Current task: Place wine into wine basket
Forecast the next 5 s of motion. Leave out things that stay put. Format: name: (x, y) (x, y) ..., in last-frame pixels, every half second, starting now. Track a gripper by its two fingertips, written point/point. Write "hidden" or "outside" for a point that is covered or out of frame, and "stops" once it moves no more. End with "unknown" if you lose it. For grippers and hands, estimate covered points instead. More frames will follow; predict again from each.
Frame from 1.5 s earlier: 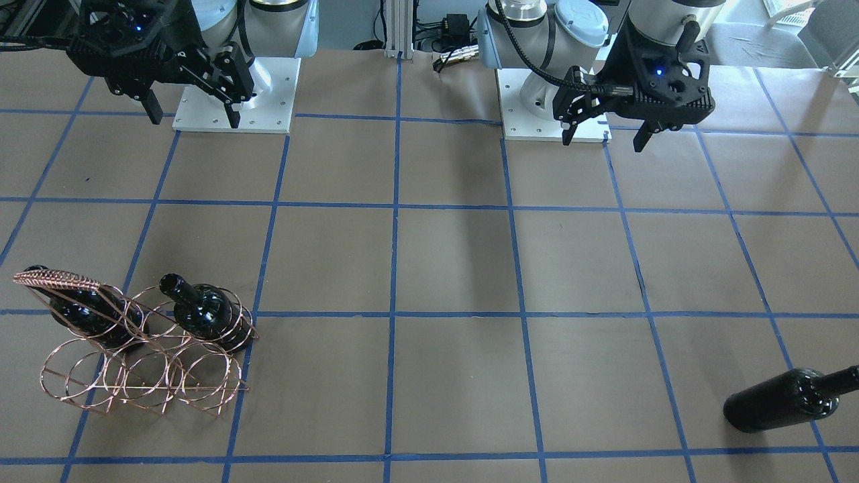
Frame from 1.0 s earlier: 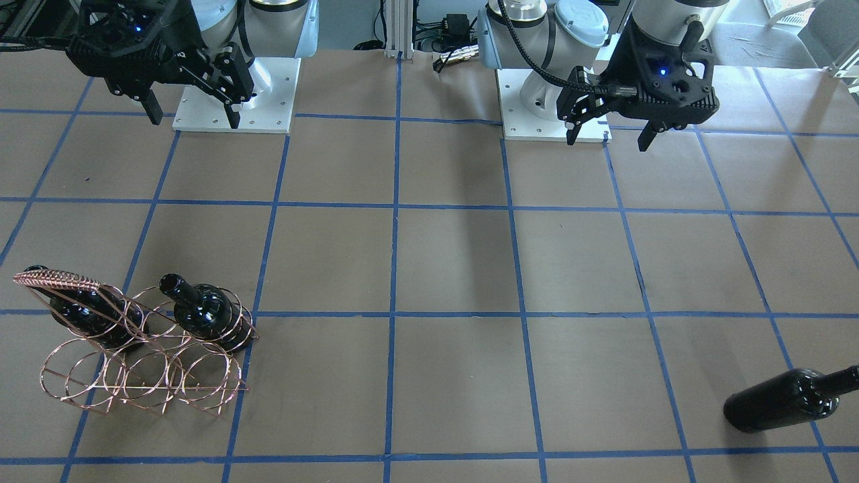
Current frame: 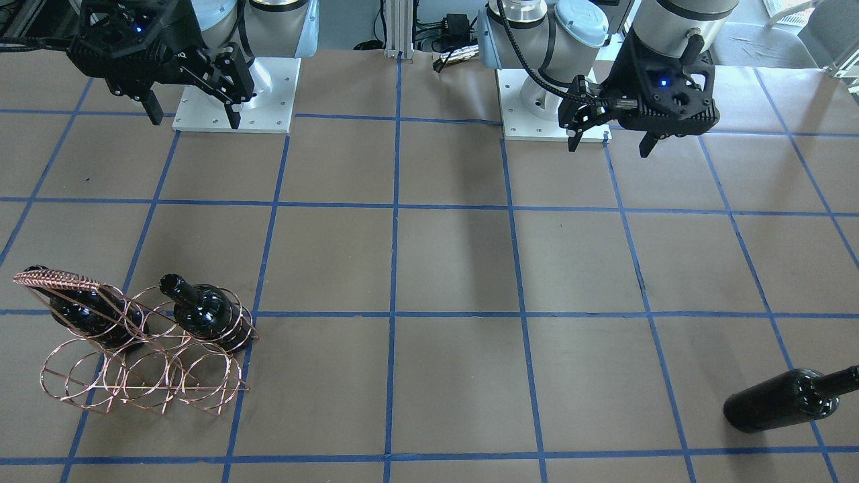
dark wine bottle: (789, 398) (789, 398) (789, 398) (789, 398) (789, 398) (789, 398) (789, 398) (789, 398) (789, 398) (788, 398) (768, 390)
robot's left gripper: (639, 152)/(574, 148) (635, 150)/(571, 146) (661, 156)/(597, 153) (774, 199)/(707, 193) outside/(797, 255) outside/(823, 321) outside/(817, 366) outside/(822, 378) outside/(821, 386) outside/(817, 388) (839, 388)/(818, 386)

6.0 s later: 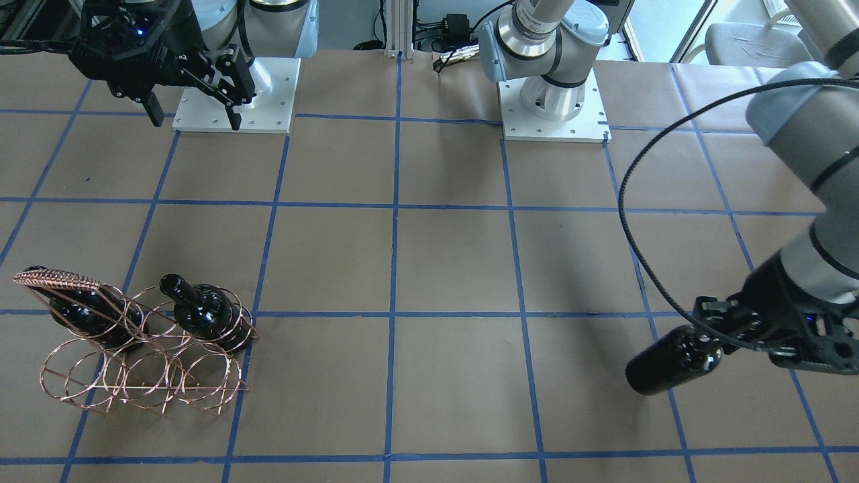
dark wine bottle: (683, 356) (609, 325) (534, 294) (473, 269) (466, 263) (460, 258) stops
robot's left gripper: (710, 340)/(687, 338) (593, 286)/(572, 284) (509, 258)/(489, 257) (486, 248)/(466, 247) (484, 243)/(465, 241) (487, 241)/(453, 238) (523, 227)/(463, 224) (628, 215)/(563, 216) (702, 198)/(636, 203) (722, 173)/(656, 179) (729, 171)/(663, 175)
robot's right gripper: (237, 127)/(166, 123) (237, 127)/(166, 123) (237, 127)/(166, 123) (237, 127)/(166, 123) (237, 127)/(166, 123) (237, 127)/(166, 123) (236, 128)/(165, 124) (236, 165)/(162, 162) (249, 153)/(181, 151) (239, 130)/(168, 127) (240, 126)/(168, 123)

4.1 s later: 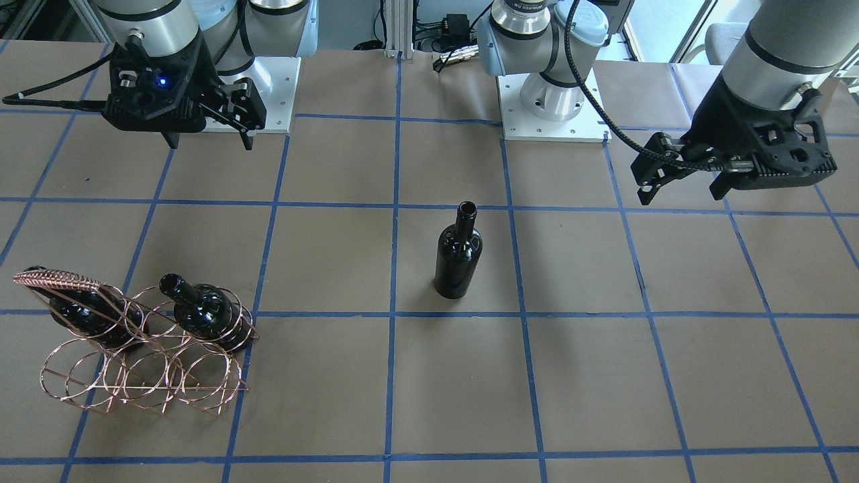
robot's left gripper: (709, 194)/(643, 200) (722, 172)/(656, 178) (731, 171)/(665, 175) (733, 171)/(667, 175) (731, 171)/(666, 175) (731, 170)/(666, 174) (734, 169)/(669, 174) stops
robot's right gripper: (249, 148)/(181, 146) (238, 129)/(167, 126) (241, 126)/(169, 123) (252, 133)/(181, 130) (365, 163)/(298, 160) (476, 189)/(415, 185) (493, 200)/(436, 194) (493, 218)/(438, 212) (484, 226)/(433, 221) (482, 229)/(437, 225) (476, 232)/(444, 230)

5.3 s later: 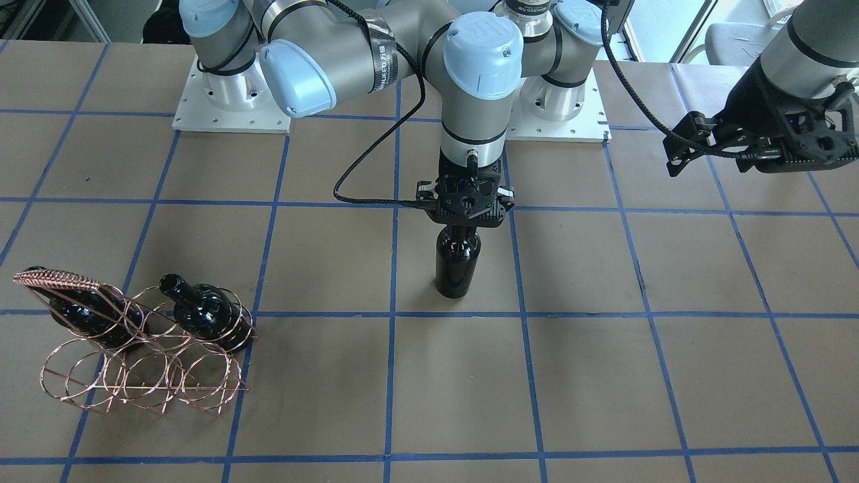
dark wine bottle: (458, 256) (377, 228) (297, 199) (217, 170) (179, 198) (146, 231) (113, 265) (110, 275) (116, 281) (122, 287) (128, 292)
robot's left gripper: (737, 167)/(673, 171) (736, 167)/(673, 172) (736, 167)/(673, 171) (734, 167)/(670, 171) (706, 169)/(643, 171) (671, 162)/(606, 164) (634, 155)/(571, 157) stops
robot's right gripper: (471, 232)/(449, 231) (457, 226)/(436, 224) (332, 183)/(308, 181) (194, 132)/(165, 131) (114, 148)/(85, 147) (90, 195)/(60, 194) (84, 234)/(54, 233) (91, 247)/(62, 247) (93, 257)/(64, 257) (96, 257)/(68, 257) (100, 261)/(72, 262)

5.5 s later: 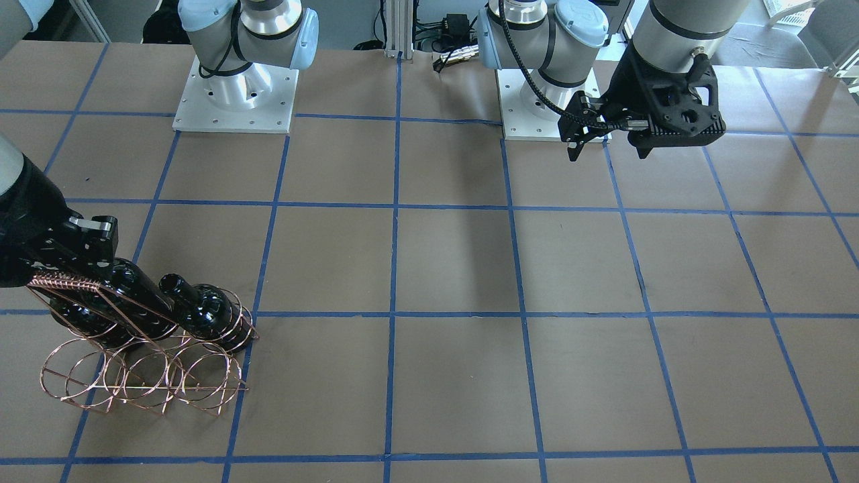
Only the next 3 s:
dark wine bottle: (133, 297) (141, 300) (149, 304) stops
robot's right gripper: (107, 269)/(80, 269) (125, 284)/(100, 285) (134, 295)/(109, 296) (137, 297)/(112, 298) (135, 279)/(65, 281) (211, 180)/(131, 180) (283, 167)/(209, 167)

